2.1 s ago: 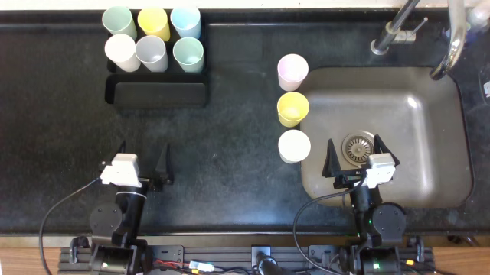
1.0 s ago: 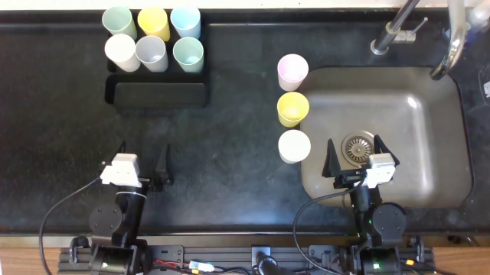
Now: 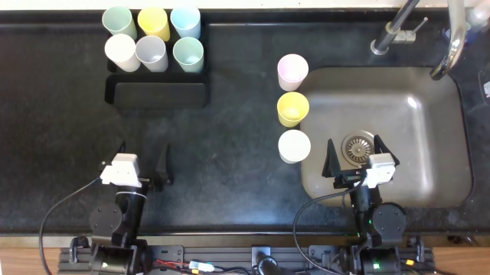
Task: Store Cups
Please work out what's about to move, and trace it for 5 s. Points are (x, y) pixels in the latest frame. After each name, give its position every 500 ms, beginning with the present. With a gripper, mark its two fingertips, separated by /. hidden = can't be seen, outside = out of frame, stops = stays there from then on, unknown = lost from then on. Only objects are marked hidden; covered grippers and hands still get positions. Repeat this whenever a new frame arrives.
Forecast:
pink cup: (292, 73) (292, 73) (292, 73) (292, 73) (292, 73) (292, 73) (292, 73) (290, 74) (287, 74) (227, 75) (168, 75)
left gripper: (125, 141)/(168, 143) (125, 139)/(168, 141) (148, 67)/(193, 74) (200, 31)/(241, 39) (257, 61)/(287, 64) (264, 70)/(286, 71) (270, 76)/(284, 77) (273, 77)/(279, 78) (273, 78)/(277, 79) (214, 78)/(218, 78) (155, 78)/(160, 78)

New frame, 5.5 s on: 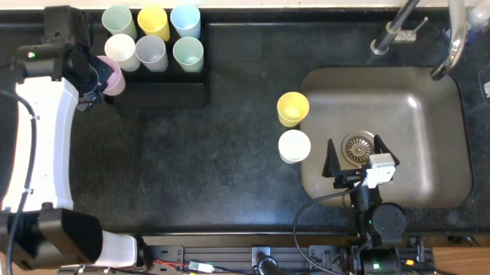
pink cup: (108, 76) (112, 82) (114, 82) (117, 85) (118, 86) (117, 86) (117, 86) (117, 86) (117, 86) hidden hidden
yellow cup: (292, 109) (292, 109) (292, 109) (292, 109) (292, 109) (292, 109) (292, 109) (292, 109) (292, 109) (219, 90) (146, 72)
left gripper: (96, 79)/(101, 77) (101, 85)/(106, 83) (105, 86)/(109, 84) (107, 88)/(113, 87) (131, 87)/(142, 85) (189, 83)/(210, 80) (222, 92)/(240, 90) (249, 103)/(261, 104) (276, 115)/(283, 118) (206, 99)/(212, 101) (136, 83)/(141, 84)

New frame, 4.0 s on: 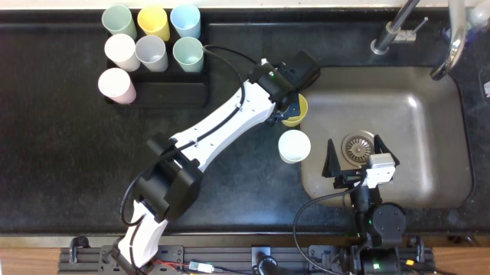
yellow cup: (292, 109) (219, 90) (146, 72) (145, 81) (147, 85) stops
left gripper: (276, 115)/(283, 118) (206, 99)/(212, 101) (136, 83)/(141, 84) (136, 92)/(140, 93) (139, 96)/(144, 96) (136, 89)/(145, 91) (113, 53)/(140, 61) (90, 17)/(136, 31) (100, 87)/(151, 87) (118, 125)/(165, 132) (126, 136)/(170, 141)

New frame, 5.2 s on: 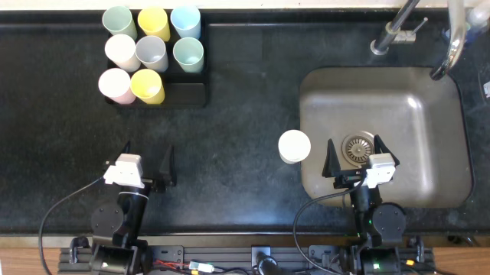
white cup: (294, 147) (294, 147) (294, 147) (294, 147) (294, 147) (294, 147) (294, 147) (296, 144) (283, 105) (224, 70) (189, 70)
right gripper: (330, 138)/(377, 134) (330, 138)/(377, 134) (330, 138)/(377, 134) (329, 138)/(375, 135) (323, 131)/(358, 133) (304, 146)/(332, 144) (299, 149)/(320, 145) (302, 146)/(312, 143) (292, 109)/(298, 108) (237, 76)/(241, 74) (202, 76)/(206, 74)

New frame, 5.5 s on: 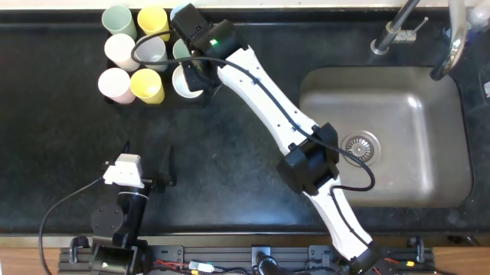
right gripper: (197, 86)/(201, 84) (194, 89)/(199, 87) (194, 90)/(200, 88) (193, 92)/(203, 88) (189, 90)/(208, 84) (223, 100)/(252, 93) (281, 121)/(322, 114) (328, 139)/(378, 131) (323, 141)/(371, 132) (318, 142)/(364, 134) (318, 142)/(364, 134)

